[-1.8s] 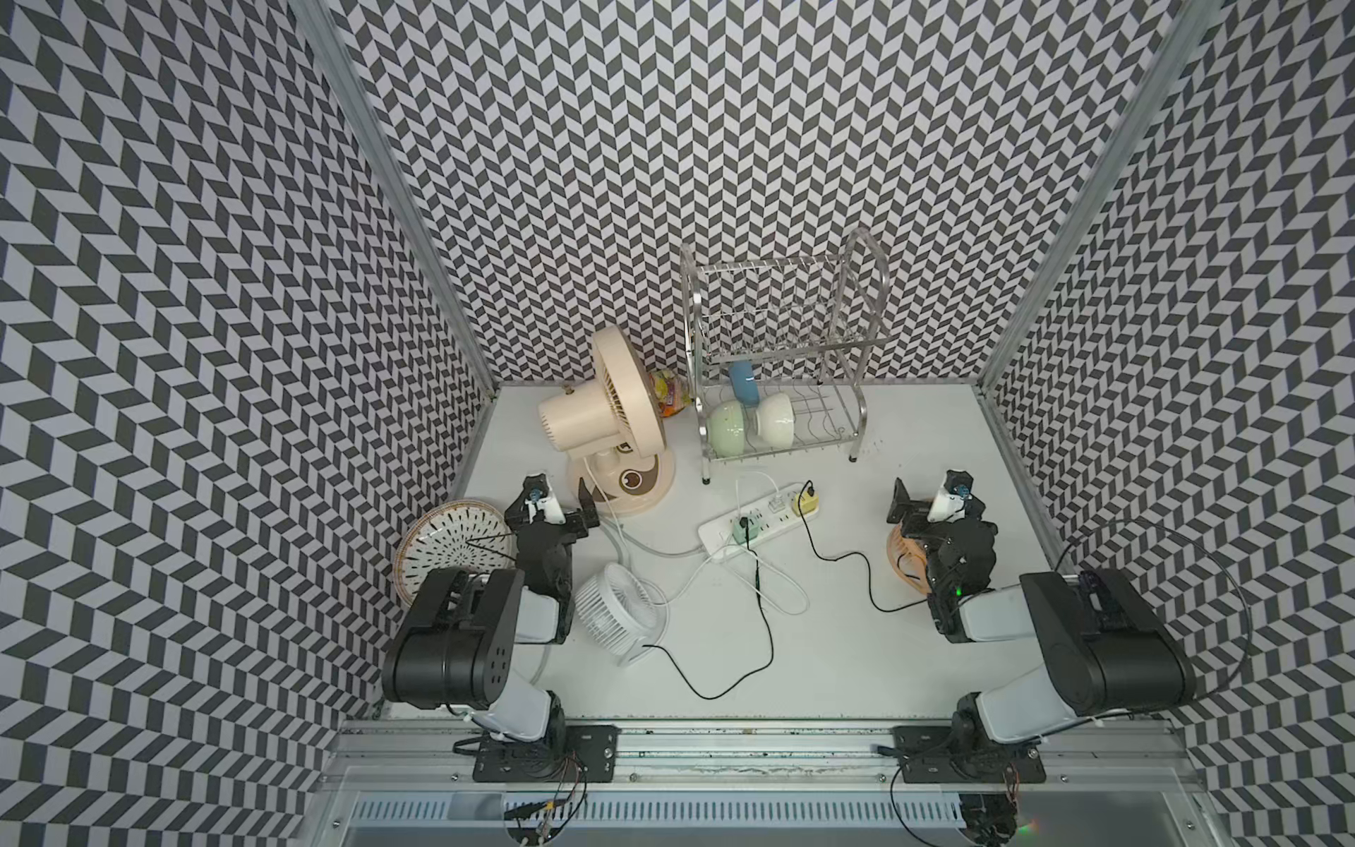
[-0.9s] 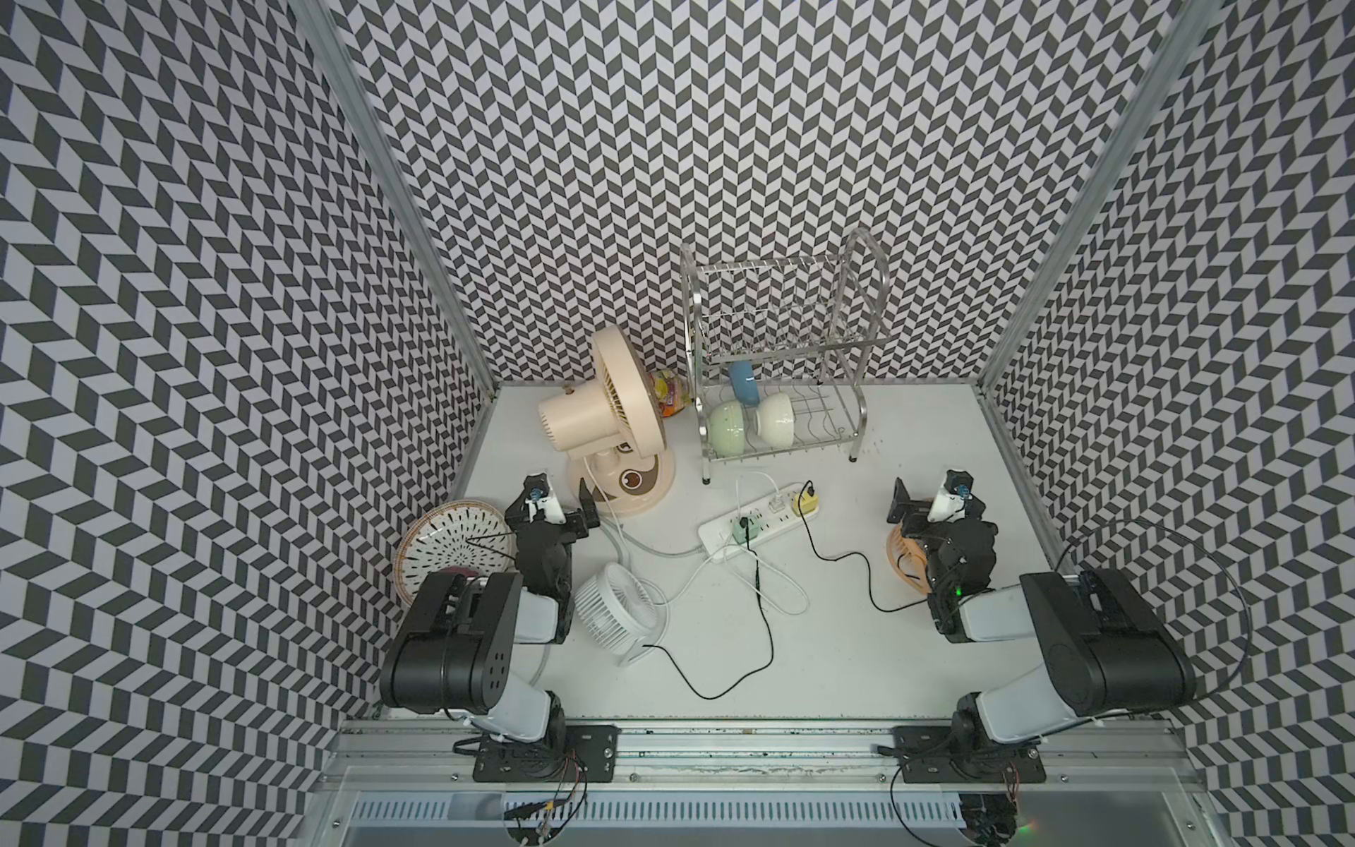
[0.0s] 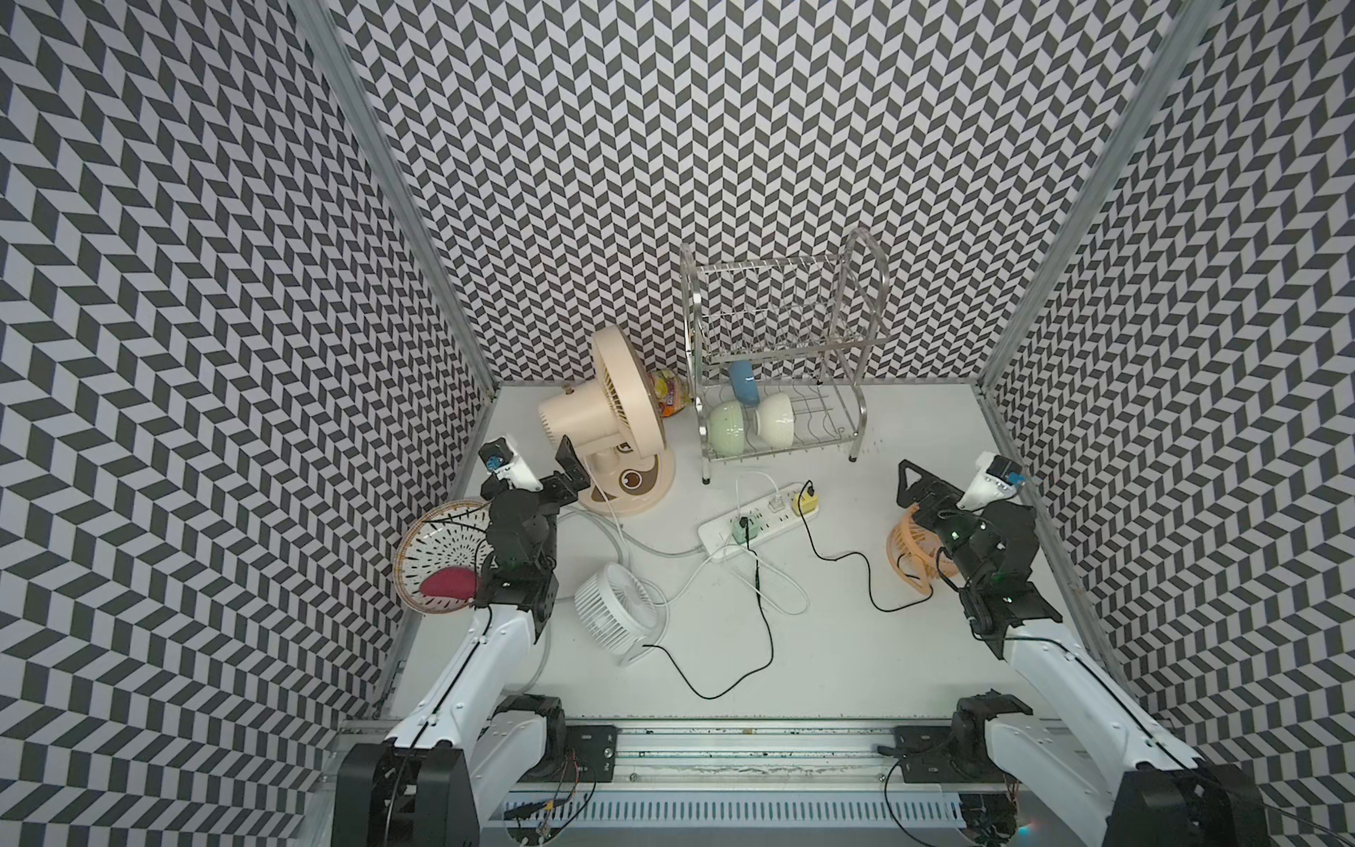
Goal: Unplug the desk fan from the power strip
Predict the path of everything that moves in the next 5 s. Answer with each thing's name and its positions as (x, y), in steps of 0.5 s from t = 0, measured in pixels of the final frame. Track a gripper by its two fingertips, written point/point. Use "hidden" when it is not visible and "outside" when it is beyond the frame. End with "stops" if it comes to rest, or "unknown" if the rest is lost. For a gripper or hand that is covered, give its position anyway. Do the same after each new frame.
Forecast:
robot's left gripper: (512, 458)/(566, 439) (631, 449)/(685, 459) (705, 473)/(754, 495) (724, 486)/(769, 510) (735, 496)/(768, 519) (737, 510)/(761, 531) (737, 519)/(755, 535) (741, 522)/(752, 533) (750, 528)/(760, 539) stops
robot's right gripper: (900, 463)/(934, 482) (808, 518)/(833, 530) (783, 546)/(803, 563) (778, 536)/(798, 555) (775, 531)/(795, 550) (773, 531)/(793, 551) (772, 531)/(793, 551) (771, 532)/(791, 552) (772, 527)/(790, 544) stops

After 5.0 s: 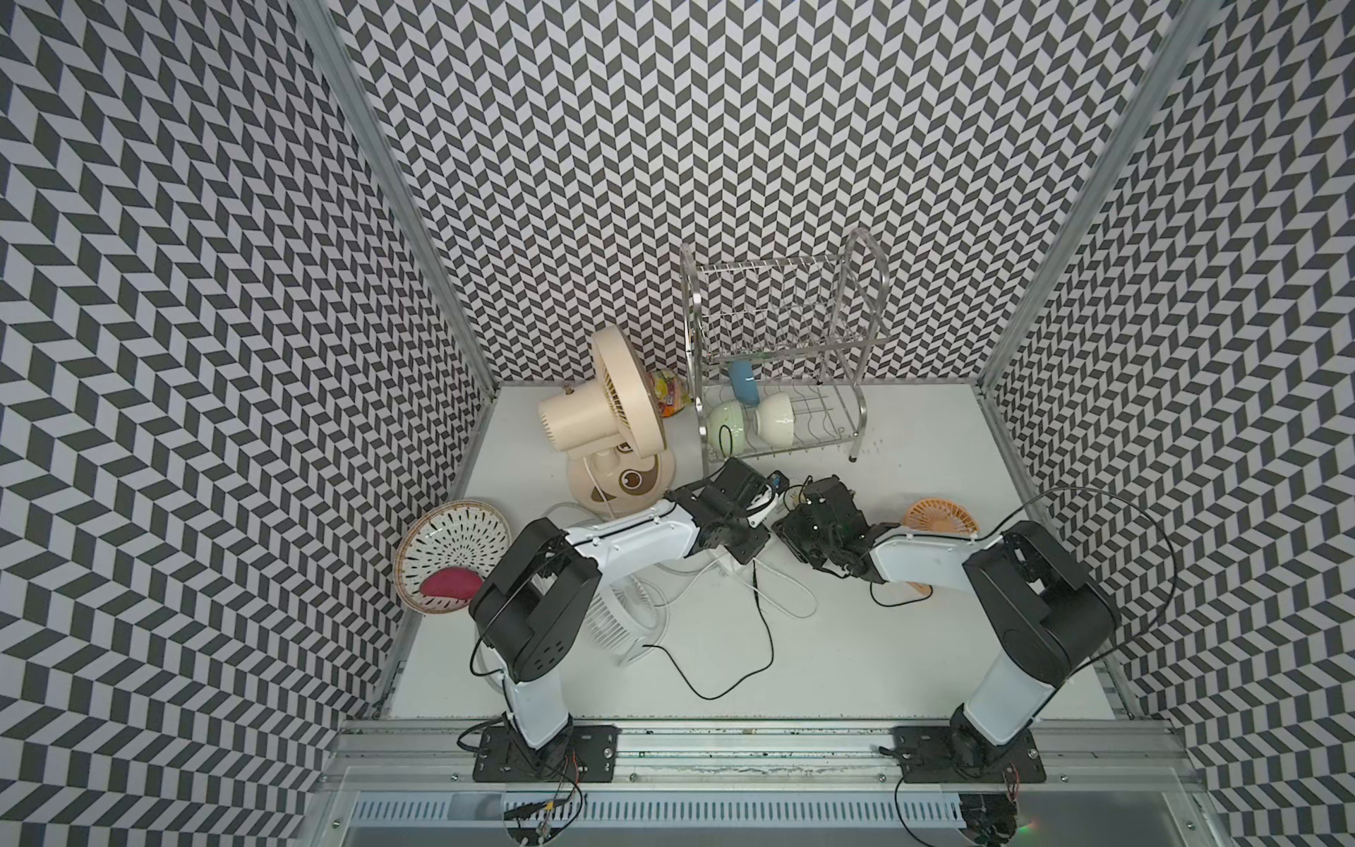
green plug adapter: hidden hidden hidden hidden hidden hidden (758, 533) (793, 559) (870, 615) (885, 646) (885, 646)
robot's left gripper: (754, 530)/(764, 540) (752, 530)/(763, 540) (749, 528)/(760, 538) (748, 528)/(759, 538) (744, 529)/(755, 538) (758, 522)/(769, 533) (749, 531)/(758, 542) (785, 557)/(793, 571) (873, 610)/(876, 627) (865, 614)/(873, 657) (792, 529)/(818, 563)
robot's right gripper: (774, 526)/(783, 537) (772, 525)/(781, 536) (770, 523)/(780, 534) (769, 523)/(779, 535) (767, 524)/(776, 535) (768, 520)/(779, 533) (773, 496)/(795, 515) (856, 455)/(885, 474) (899, 463)/(933, 485) (896, 464)/(930, 486) (843, 480)/(877, 489)

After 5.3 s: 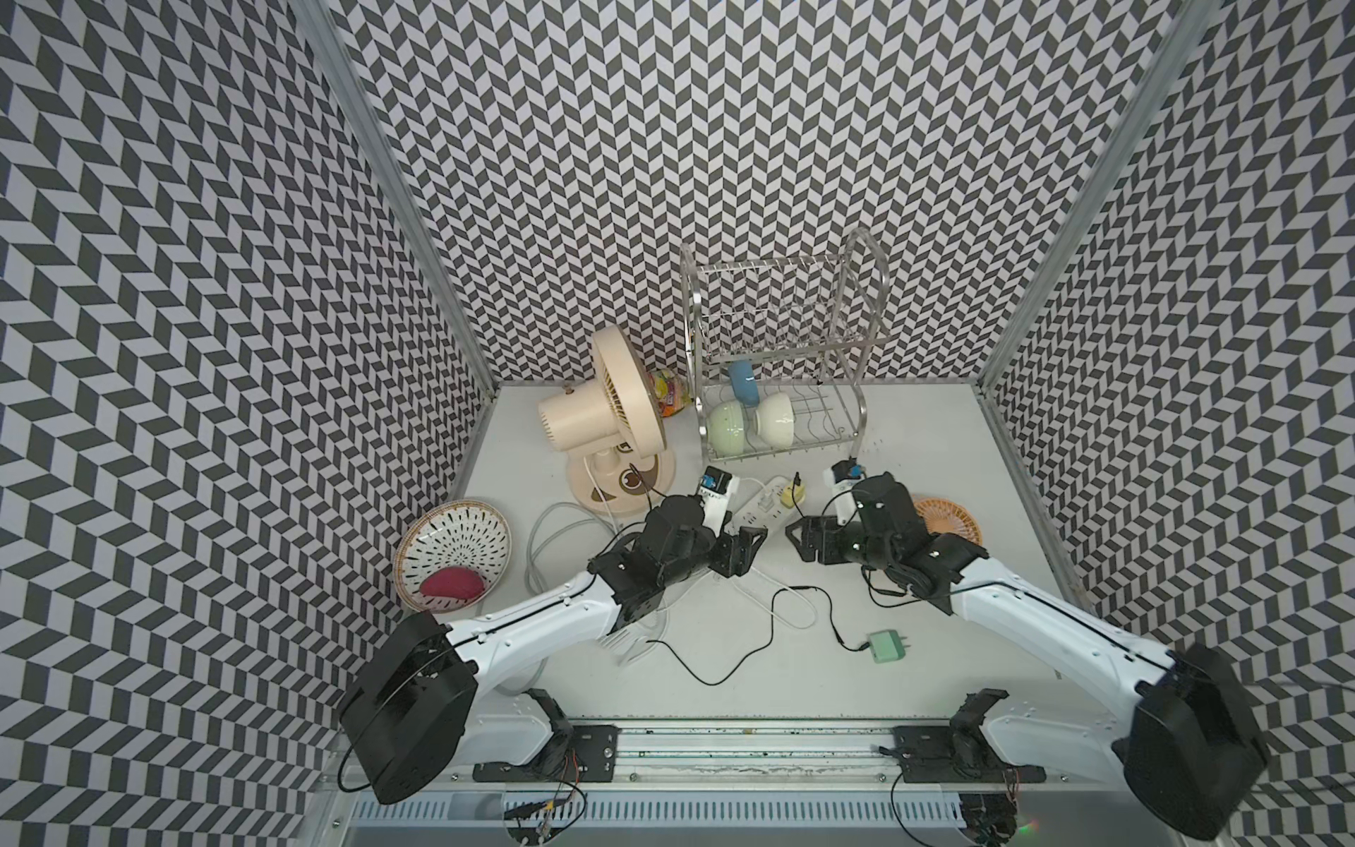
robot's left gripper: (733, 516)/(767, 533) (683, 494)/(716, 495) (662, 490)/(694, 488) (645, 481)/(676, 477) (624, 478)/(655, 471) (693, 462)/(725, 468) (734, 485)/(758, 495) (755, 484)/(774, 492) (764, 489)/(778, 496) stops
robot's right gripper: (785, 532)/(822, 529) (740, 595)/(778, 571) (746, 599)/(766, 584) (729, 585)/(732, 583) (696, 570)/(716, 562) (775, 513)/(805, 517) (768, 537)/(785, 546) (780, 521)/(795, 532) (776, 525)/(790, 537) stops

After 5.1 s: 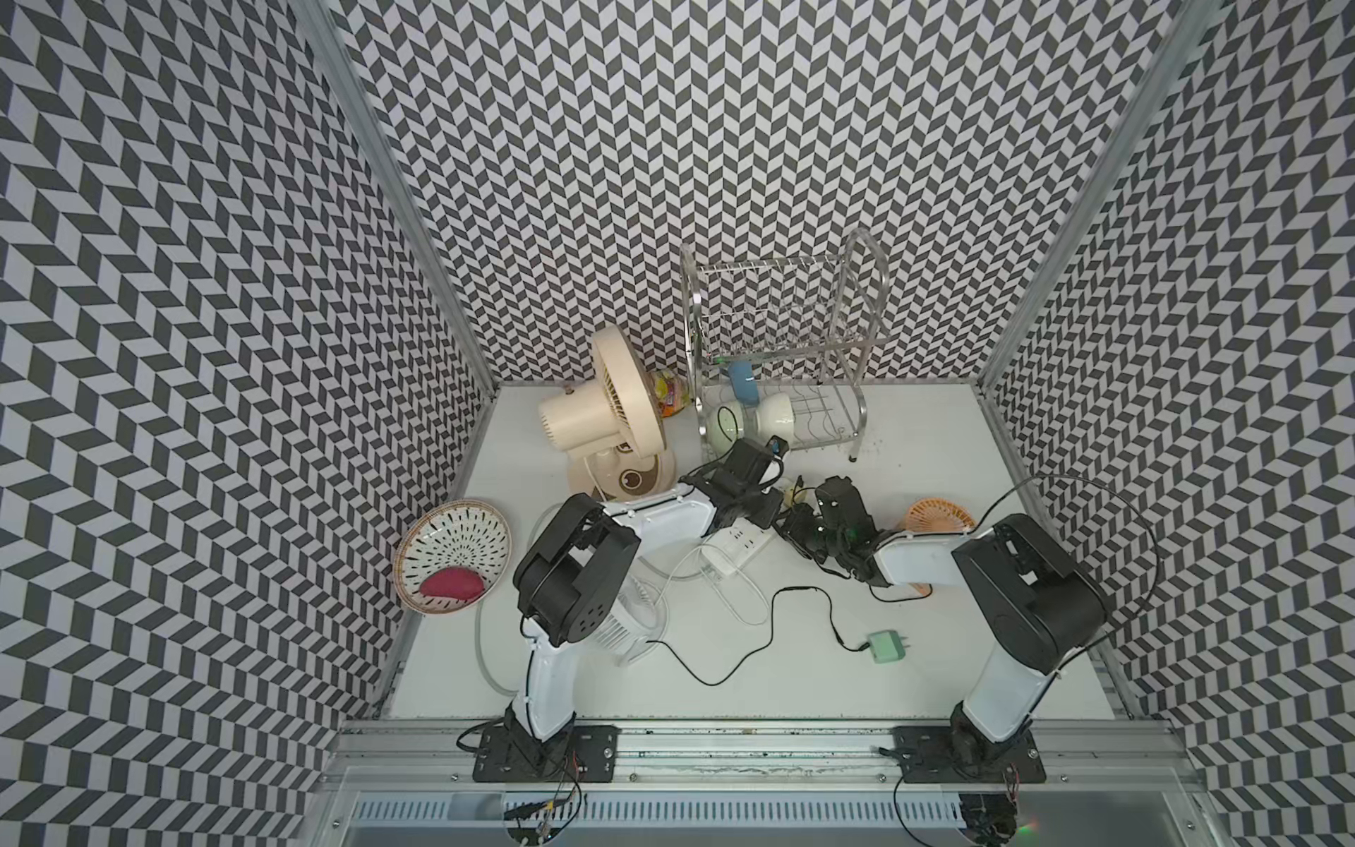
robot's left gripper: (771, 496)/(776, 499) (767, 496)/(771, 499) (764, 497)/(769, 500) (760, 498)/(765, 501) (755, 498)/(760, 501) (757, 501)/(761, 504) (785, 477)/(790, 480) (716, 488)/(721, 489) (673, 533)/(692, 532) (694, 516)/(728, 520) (713, 524)/(746, 529)
robot's right gripper: (773, 519)/(784, 530) (771, 515)/(782, 525) (770, 512)/(781, 523) (770, 511)/(781, 522) (768, 512)/(779, 522) (765, 515)/(775, 525) (763, 515)/(773, 525) (764, 527)/(785, 541) (767, 526)/(792, 535) (777, 510)/(804, 516) (775, 488)/(805, 492)

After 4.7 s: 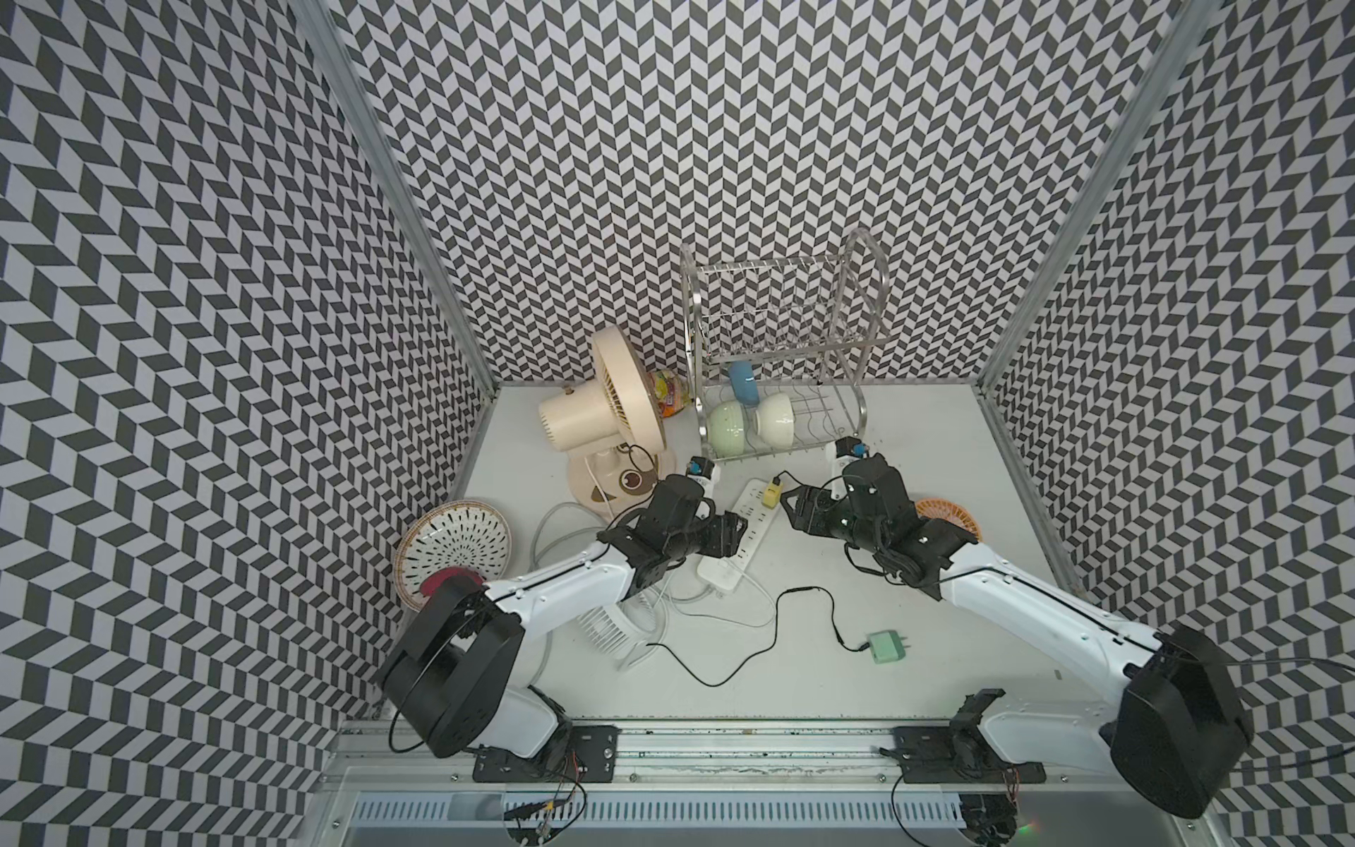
white power strip: (739, 536) (740, 537) (758, 542) (760, 542) (762, 542) (760, 541) (758, 540) (761, 540) stops
small white fan: (618, 618) (618, 620) (620, 623) (621, 623) (623, 626) (625, 630) (627, 633) stops
robot's left gripper: (712, 516)/(745, 522) (716, 528)/(744, 531) (729, 551)/(749, 552) (732, 550)/(752, 552) (742, 538)/(762, 541) (728, 538)/(753, 541) (733, 539)/(751, 540) (733, 535)/(753, 536) stops
robot's right gripper: (781, 497)/(810, 502) (765, 502)/(796, 506) (763, 489)/(789, 493) (776, 493)/(801, 498) (779, 492)/(795, 494) (768, 488)/(782, 489) (756, 490)/(769, 489) stops

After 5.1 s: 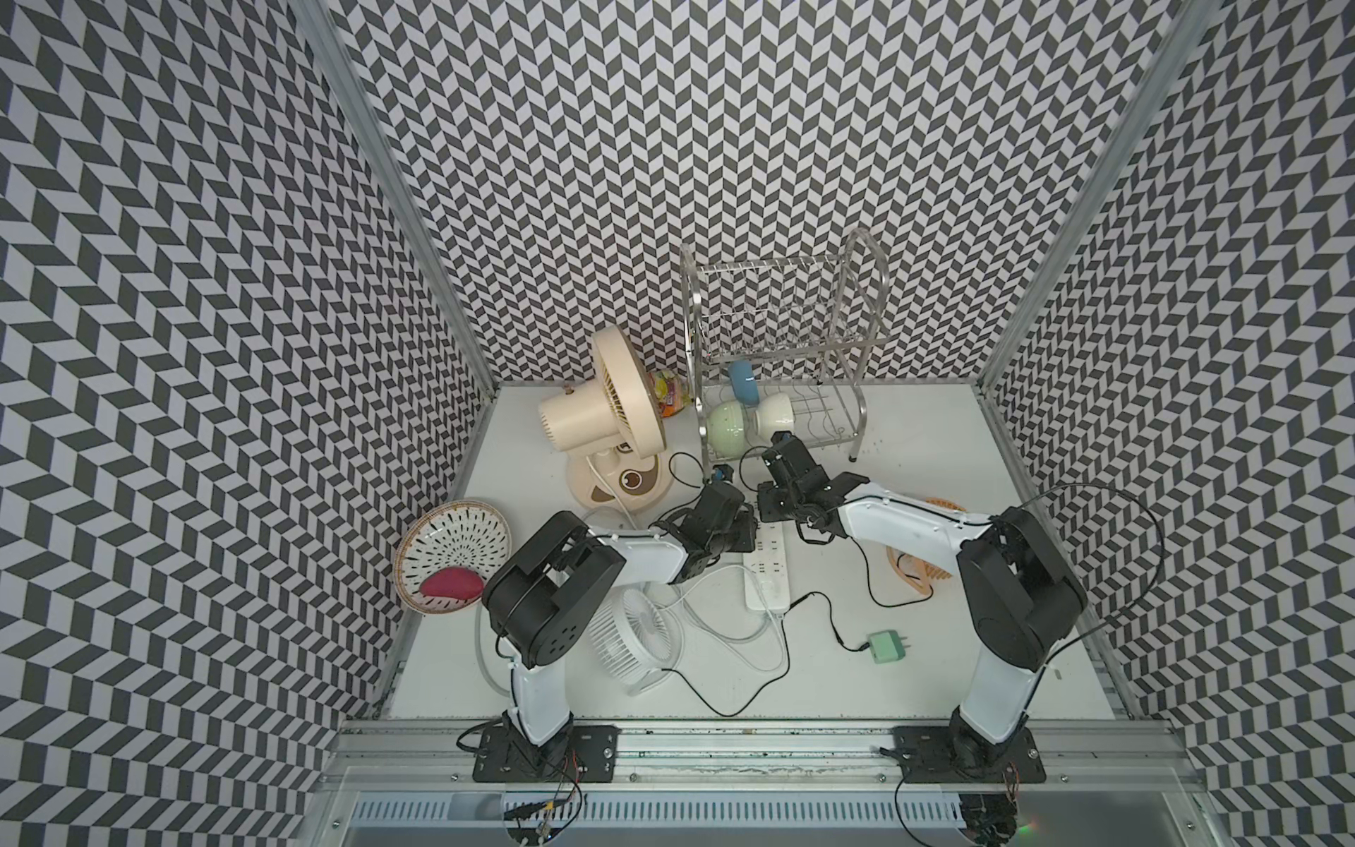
yellow plug adapter: hidden hidden hidden hidden hidden hidden (817, 540) (820, 535) (843, 529) stops
robot's left gripper: (736, 526)/(752, 526) (733, 525)/(749, 525) (734, 524)/(750, 524) (729, 523)/(747, 523) (727, 513)/(751, 514) (656, 465)/(687, 457) (569, 477)/(612, 460) (559, 487)/(601, 469) (557, 487)/(598, 468) (529, 498)/(573, 474) (526, 498)/(578, 482)
robot's right gripper: (764, 496)/(776, 495) (759, 497)/(772, 495) (746, 488)/(759, 485) (786, 464)/(799, 465) (829, 535)/(843, 535) (778, 547)/(821, 536) (820, 467)/(857, 466) (820, 513)/(855, 519) (801, 567)/(836, 573) (866, 429)/(915, 439) (898, 487)/(954, 495)

